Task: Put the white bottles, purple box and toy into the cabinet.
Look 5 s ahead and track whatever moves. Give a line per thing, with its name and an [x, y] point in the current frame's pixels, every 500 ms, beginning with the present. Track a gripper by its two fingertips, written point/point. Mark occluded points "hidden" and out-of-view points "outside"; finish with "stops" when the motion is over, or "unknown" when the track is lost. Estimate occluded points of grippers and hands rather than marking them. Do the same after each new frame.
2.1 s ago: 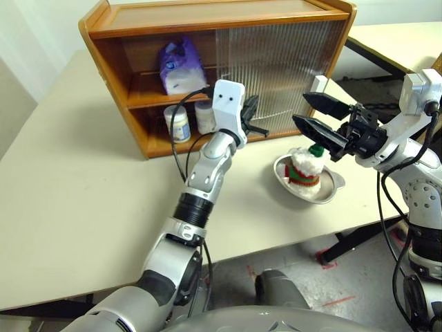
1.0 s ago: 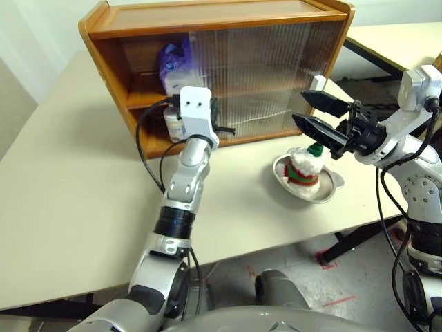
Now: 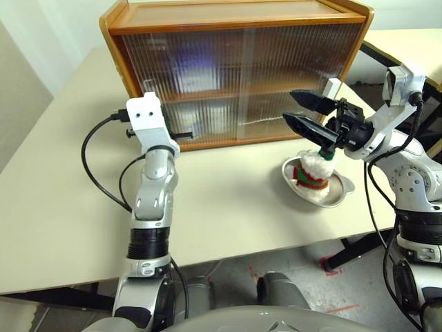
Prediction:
ribbed glass sliding door: [194, 88] [186, 88] [188, 88] [184, 87] [172, 89] [173, 88] [175, 87] [176, 87] [176, 87] [179, 87] [185, 86]
ribbed glass sliding door: [291, 83] [291, 83] [292, 83] [289, 82] [278, 82] [278, 82] [280, 82] [263, 83] [229, 85] [205, 86] [202, 86]
white plush toy with green hat: [314, 174] [314, 174] [314, 174] [312, 174] [305, 171] [306, 171] [307, 172] [308, 173] [309, 173] [310, 174] [315, 175]
left gripper: [157, 102]/[159, 104] [150, 102]/[152, 104] [161, 99]/[164, 100] [238, 70]/[245, 78] [222, 79]/[241, 106] [213, 83]/[235, 108] [203, 82]/[229, 105] [200, 82]/[227, 104] [199, 82]/[227, 104] [200, 81]/[228, 102] [202, 80]/[231, 101]
right gripper: [282, 115]/[289, 92] [282, 115]/[289, 93] [282, 113]/[289, 92] [285, 111]/[294, 91] [324, 103]/[331, 100] [330, 99]/[333, 97] [325, 96]/[328, 93] [306, 94]/[308, 91] [273, 97]/[275, 94] [263, 93]/[265, 90] [288, 79]/[291, 75]

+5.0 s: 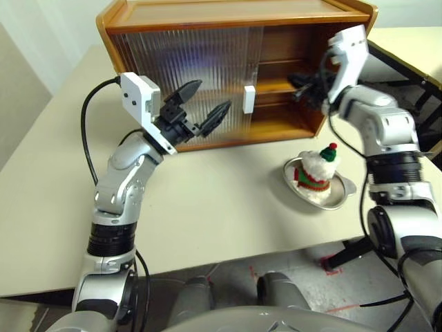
ribbed glass sliding door: [185, 86] [181, 86] [176, 87] [178, 87] [185, 87] stops
ribbed glass sliding door: [202, 86] [198, 86] [193, 86] [195, 86] [201, 86] stops
white plush toy with green hat: [315, 175] [312, 174] [307, 172] [309, 173] [314, 174] [314, 155] [321, 85] [308, 68] [295, 58] [288, 58] [288, 61]
left gripper: [202, 80]/[231, 101] [212, 83]/[239, 104] [212, 84]/[240, 104] [209, 82]/[237, 102] [206, 77]/[235, 98] [206, 77]/[235, 97] [210, 75]/[240, 95] [206, 74]/[236, 95] [203, 73]/[233, 93] [204, 72]/[234, 92] [209, 74]/[239, 93]
right gripper: [288, 79]/[291, 75] [318, 130]/[343, 119] [312, 174]/[334, 164] [310, 174]/[331, 167] [308, 175]/[327, 169] [316, 153]/[324, 151] [325, 84]/[332, 82] [312, 66]/[319, 64] [297, 55]/[305, 53] [288, 54]/[307, 46] [302, 64]/[333, 52]

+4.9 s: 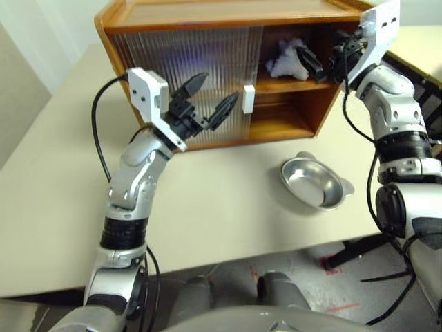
steel bowl with handles: [314, 183] [311, 181] [307, 180] [308, 180] [308, 181] [305, 183] [305, 183] [309, 187] [309, 187] [309, 185] [302, 160]
right gripper: [296, 47]/[331, 33] [325, 130]/[341, 129] [357, 155]/[361, 139] [350, 182]/[356, 163] [336, 188]/[337, 164] [331, 182]/[330, 163] [331, 176]/[329, 159] [334, 201]/[336, 179] [334, 205]/[338, 187] [337, 194]/[338, 187] [330, 165]/[331, 161]

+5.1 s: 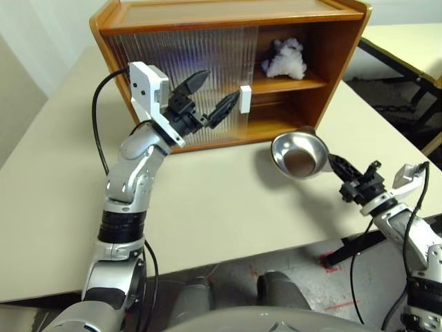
ribbed glass sliding door: [179, 86] [178, 86] [182, 86] [188, 86] [191, 86] [199, 86] [201, 86] [192, 86] [184, 86] [187, 86] [189, 86]
ribbed glass sliding door: [197, 86] [196, 85] [200, 85] [205, 85] [208, 85] [215, 86] [218, 86] [209, 86] [200, 86] [207, 86] [216, 86]
white plush toy with green hat: [285, 59] [285, 59] [290, 59] [295, 60] [298, 61] [305, 62] [307, 62] [299, 62] [289, 61] stops
steel bowl with handles: [300, 154] [296, 135] [280, 108] [280, 108] [285, 112] [290, 112] [292, 113] [286, 112] [278, 111] stops
left gripper: [211, 71]/[240, 91] [207, 68]/[236, 89] [200, 67]/[231, 88] [192, 69]/[224, 89] [185, 69]/[218, 89] [178, 68]/[213, 87] [180, 63]/[215, 82] [195, 66]/[228, 84] stops
right gripper: [328, 158]/[329, 154] [320, 140]/[322, 136] [303, 112]/[305, 107] [300, 113]/[302, 109] [301, 120]/[303, 116] [306, 120]/[308, 116] [305, 127]/[318, 109] [317, 133]/[325, 111] [261, 139]/[264, 136] [252, 122]/[254, 120] [250, 99]/[252, 97]

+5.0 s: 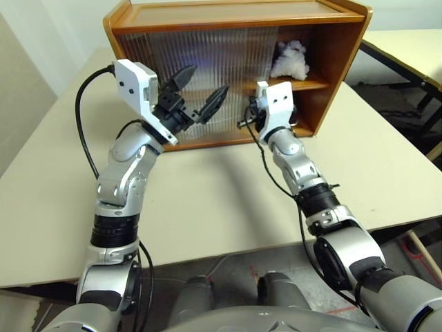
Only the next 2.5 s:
ribbed glass sliding door: [216, 86] [254, 83] [291, 82] stops
left gripper: [196, 66]/[228, 86] [197, 64]/[229, 84] [198, 64]/[231, 84] [198, 64]/[231, 84] [200, 68]/[231, 88] [161, 121]/[192, 131]
right gripper: [250, 99]/[252, 97] [285, 93]/[287, 92] [320, 91]/[322, 89] [323, 91]/[325, 89] [324, 93]/[329, 92] [318, 143]/[340, 139]

